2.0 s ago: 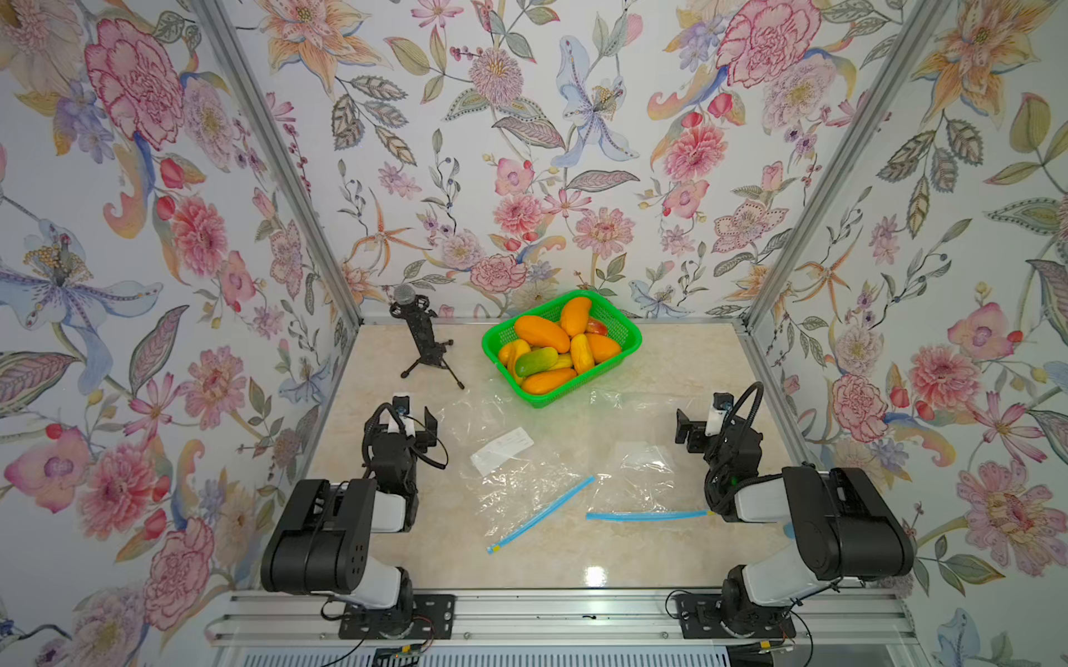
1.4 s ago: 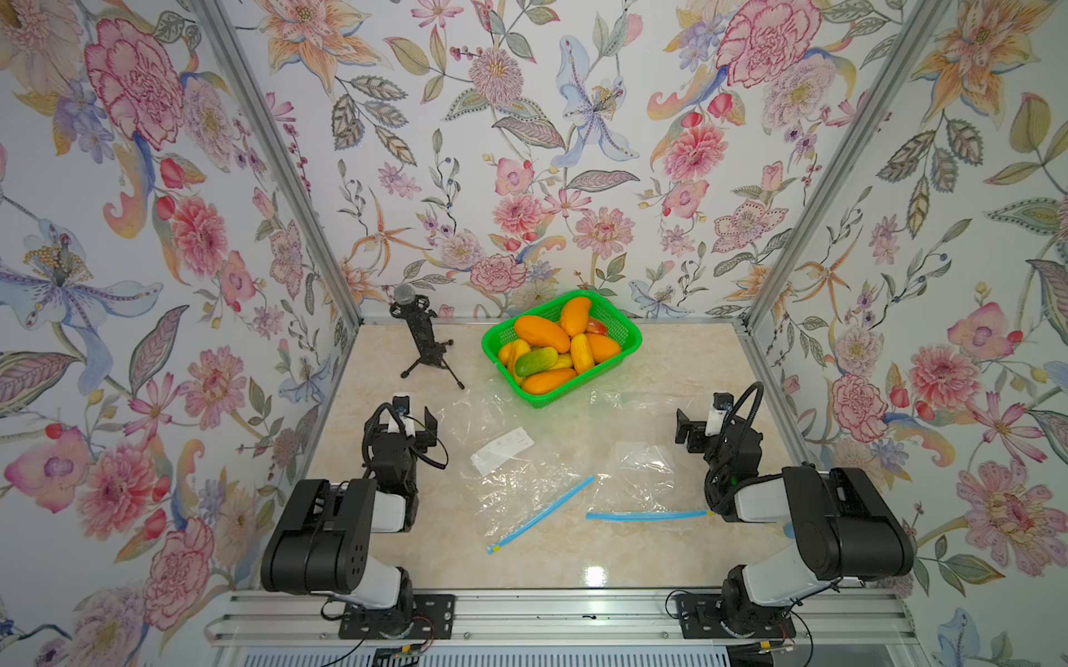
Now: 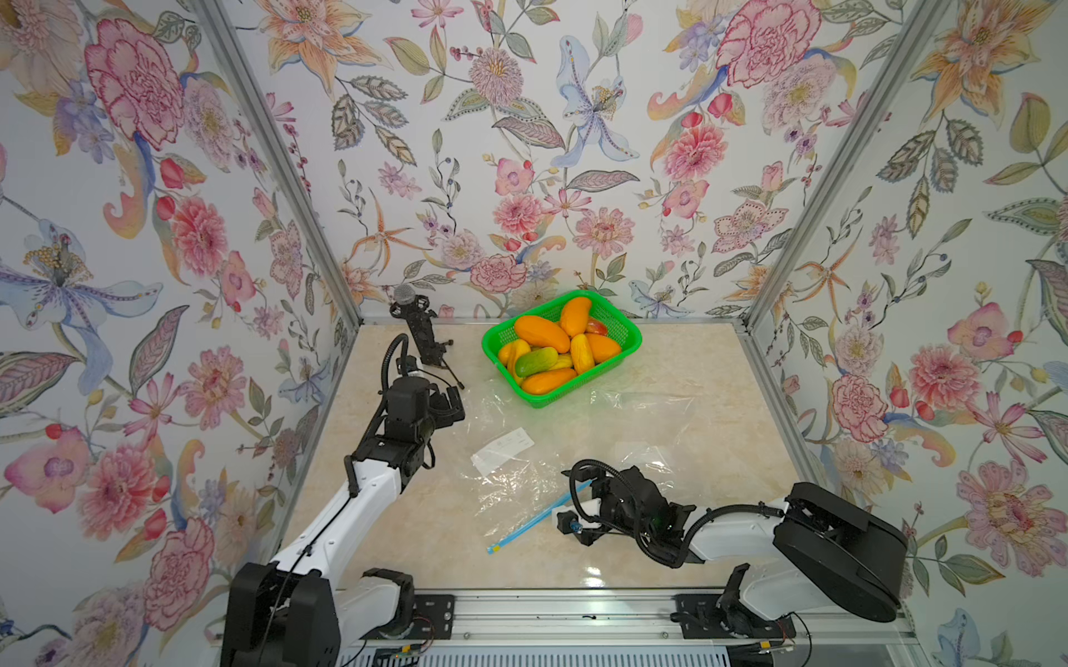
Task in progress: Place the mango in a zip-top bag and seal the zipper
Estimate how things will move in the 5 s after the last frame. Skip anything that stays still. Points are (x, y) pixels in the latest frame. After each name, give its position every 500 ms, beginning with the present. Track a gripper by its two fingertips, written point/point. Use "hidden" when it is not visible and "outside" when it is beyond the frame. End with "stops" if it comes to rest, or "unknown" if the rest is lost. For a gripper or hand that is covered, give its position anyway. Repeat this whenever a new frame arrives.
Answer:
clear zip-top bag with blue zipper: (509, 462) (506, 459) (504, 457) (506, 455) (506, 455) (501, 455) (499, 455) (499, 455) (495, 449) (484, 435) (502, 433)
robot's left gripper: (414, 400)/(456, 391) (422, 409)/(462, 400) (423, 413)/(463, 404) (424, 416)/(464, 407) (426, 417)/(465, 408) (440, 421)/(477, 413) (442, 422)/(478, 414) (442, 422)/(478, 414) (444, 418)/(481, 411) (425, 356)/(470, 358) (489, 396)/(527, 415)
robot's right gripper: (565, 517)/(564, 473) (558, 502)/(557, 462) (556, 492)/(555, 453) (561, 496)/(558, 454) (558, 488)/(557, 449) (559, 489)/(557, 447) (552, 494)/(548, 451) (551, 480)/(549, 443) (544, 463)/(543, 451) (528, 427)/(528, 426) (536, 405)/(536, 404)

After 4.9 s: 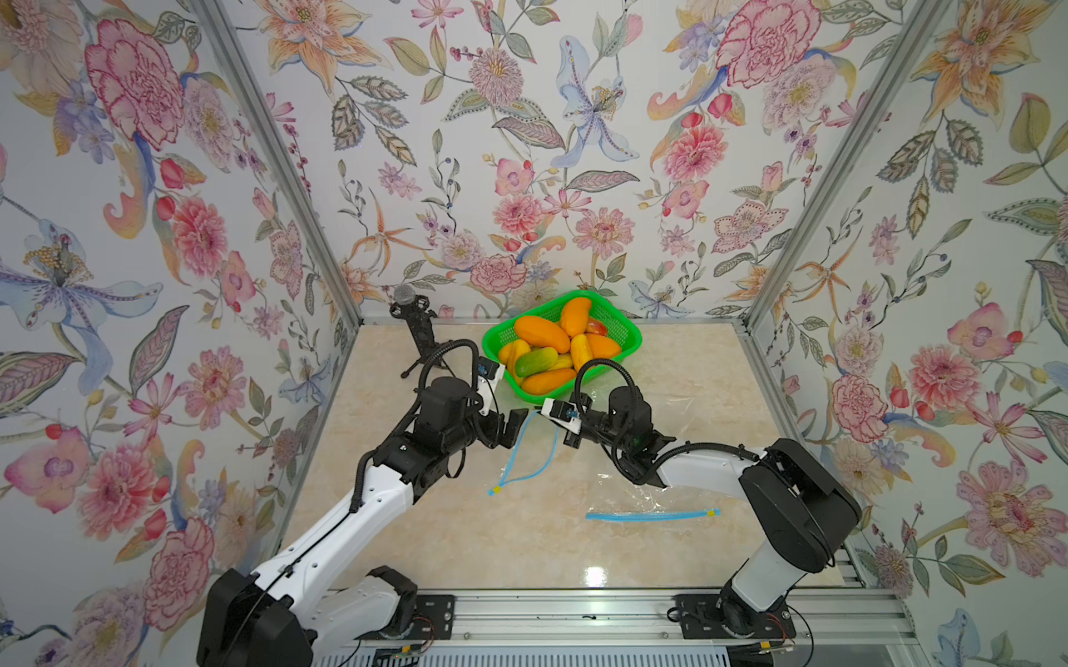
clear zip-top bag with blue zipper: (501, 434) (510, 431) (511, 429) (496, 420) (486, 412) (488, 406) (489, 393) (486, 389) (484, 385) (484, 385) (489, 378)
green-yellow mango: (536, 360) (536, 360) (536, 360) (536, 360) (536, 360) (536, 360) (535, 363) (533, 367) (535, 368) (544, 361) (547, 342)
robot's left gripper: (487, 393)/(526, 411) (492, 399)/(530, 419) (504, 399)/(537, 417) (506, 402)/(507, 403) (483, 395)/(484, 395) (480, 384)/(480, 384) (473, 373)/(474, 372) (470, 371)/(470, 371) (467, 370)/(467, 370) (471, 369)/(472, 368) (480, 358)/(481, 358)
robot's right gripper: (535, 409)/(535, 408) (529, 394)/(530, 393) (525, 388)/(525, 387) (519, 398)/(527, 380) (564, 333)/(578, 335) (540, 337)/(560, 351) (536, 346)/(557, 360) (532, 352)/(546, 362) (538, 352)/(547, 358) (553, 335)/(562, 339) (559, 311)/(568, 313)

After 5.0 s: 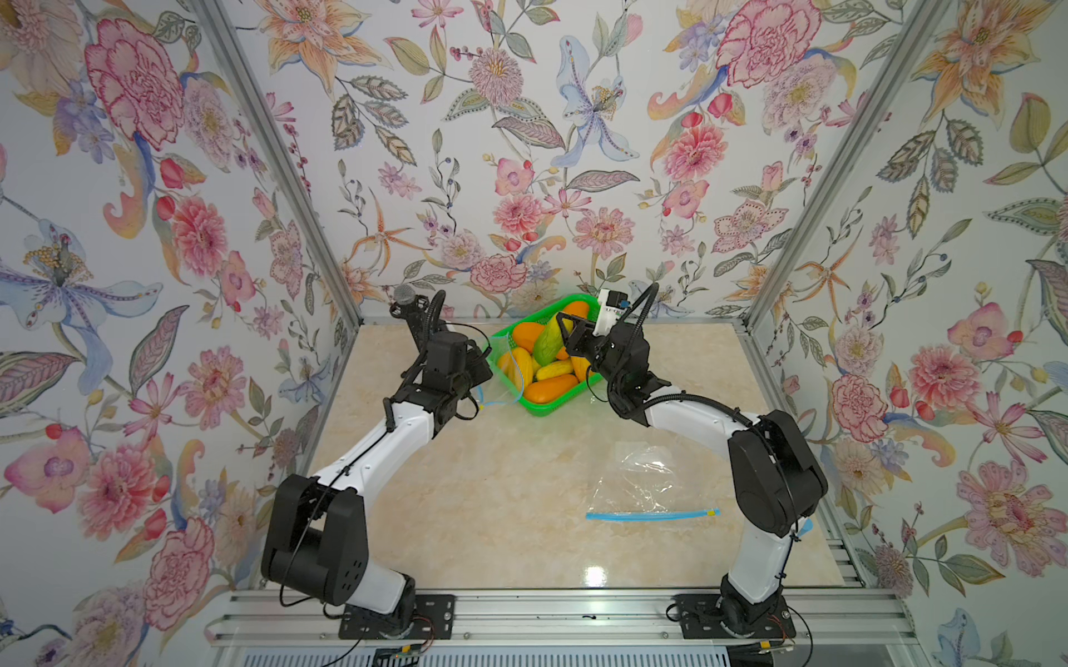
green-yellow mango: (549, 342) (518, 343) (509, 350) (468, 401) (461, 408) stops
small yellow-orange mango: (581, 365) hidden hidden (582, 365) (582, 364) (581, 363) (570, 353) (543, 331) (515, 323) (500, 323) (489, 349)
robot's left gripper: (479, 359)/(480, 359) (487, 344)/(488, 344) (491, 331)/(492, 331) (481, 338)/(482, 338) (474, 347)/(474, 347) (472, 357)/(472, 357) (471, 357)/(472, 357) (471, 342)/(472, 342) stops
robot's right gripper: (560, 315)/(569, 317) (528, 318)/(537, 317) (521, 329)/(531, 326) (532, 319)/(560, 310) (572, 341)/(602, 340) (567, 343)/(592, 342) (574, 347)/(583, 346) (572, 303)/(580, 303) (507, 312)/(515, 308) (504, 311)/(512, 305) (488, 322)/(507, 313)

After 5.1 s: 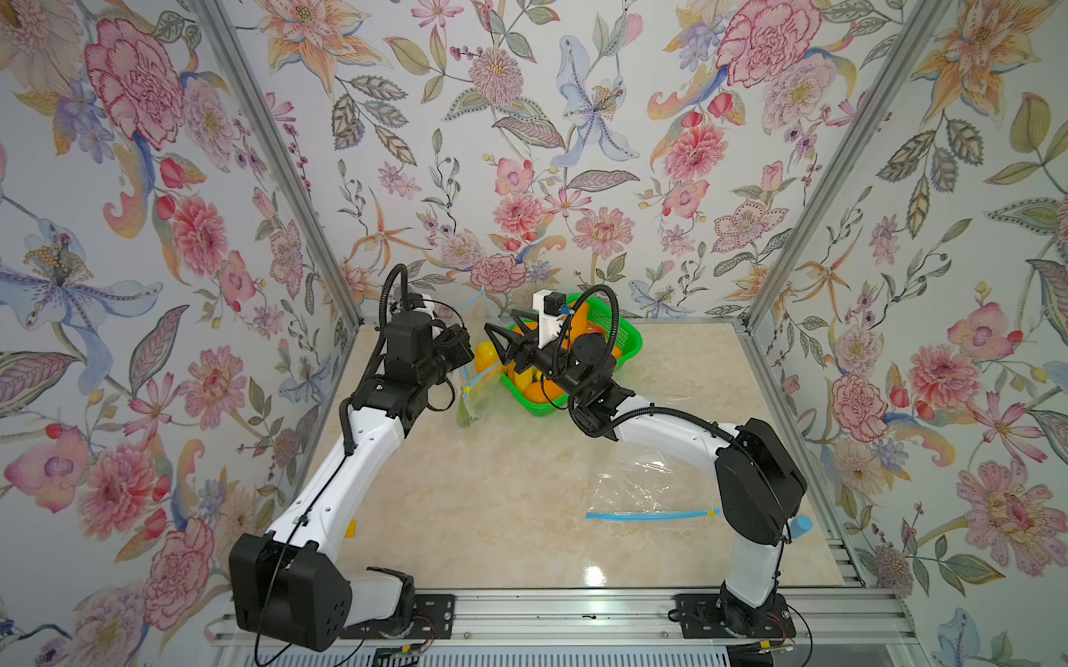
small yellow-orange mango: (486, 357) (469, 415) (469, 414) (469, 414) (469, 414) (469, 414) (471, 416) (472, 417) (471, 417) (475, 416) (465, 414)
large orange mango: (539, 340) (541, 340) (539, 340) (539, 339) (540, 329) (547, 337) (549, 333) (527, 318) (492, 303) (483, 307) (478, 315)
robot's right gripper: (488, 324)/(512, 312) (549, 295)/(578, 282) (531, 338)/(559, 316) (532, 349)/(555, 328) (538, 340)/(551, 330) (547, 346)/(564, 339) (546, 327)/(564, 325) (523, 317)/(538, 313) (485, 304)/(501, 298) (481, 318)/(497, 311) (475, 328)/(494, 317)

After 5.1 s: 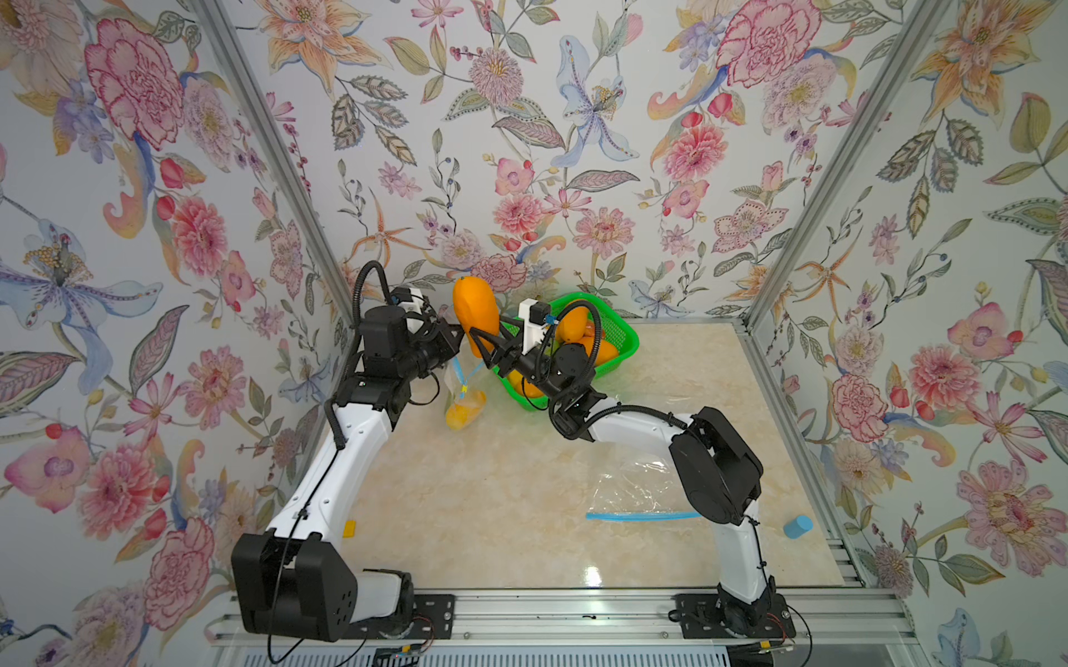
small yellow-orange mango: (462, 414) (465, 416) (466, 418) (450, 412) (455, 410) (441, 408) (447, 412) (453, 418) stops
large orange mango: (477, 317) (476, 321) (476, 328) (477, 358) (477, 353) (474, 354) (471, 364) (460, 383) (452, 398) (456, 402) (460, 402)
robot's left gripper: (463, 328)/(463, 328) (458, 328)/(459, 327) (459, 328)/(460, 328) (460, 327)/(461, 327) (461, 325)/(461, 325) (462, 324)/(462, 323) (465, 323)/(465, 323) (437, 330)/(438, 329) (442, 330)/(442, 330) (461, 329)/(461, 329) (462, 330)/(462, 330)
robot's right gripper: (472, 329)/(492, 317) (465, 333)/(487, 317) (466, 310)/(490, 293) (476, 325)/(497, 310) (486, 338)/(505, 326) (489, 339)/(511, 325) (500, 335)/(504, 333) (496, 327)/(497, 326) (517, 329)/(542, 323) (560, 300)/(592, 310) (559, 314)/(585, 322)

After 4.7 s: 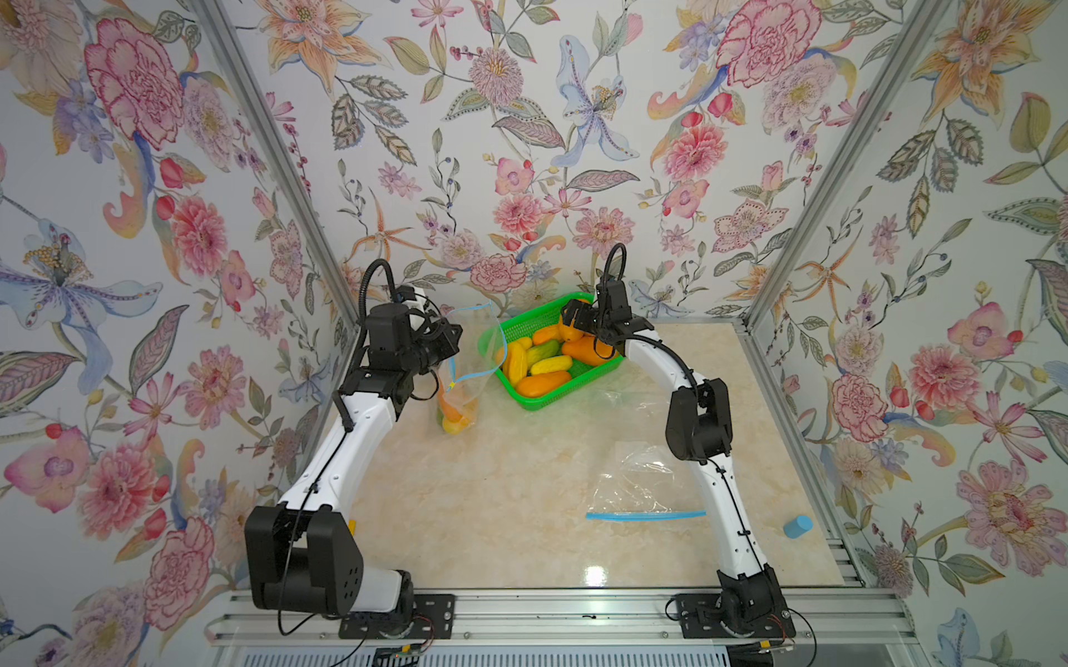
small yellow-orange mango: (456, 422) (457, 424) (457, 424) (458, 423) (462, 422) (460, 422) (458, 422) (449, 416) (439, 408) stops
curved orange mango: (574, 323) (571, 323) (559, 324) (540, 323) (494, 313) (487, 338) (480, 363) (474, 368) stops
robot's right gripper: (563, 310)/(592, 319) (557, 316)/(578, 323) (553, 322)/(571, 327) (540, 316)/(559, 316) (486, 326)/(505, 315) (479, 340)/(502, 326) (480, 340)/(505, 322) (523, 311)/(551, 303) (478, 341)/(499, 333) (474, 349)/(489, 343) (497, 320)/(513, 316)

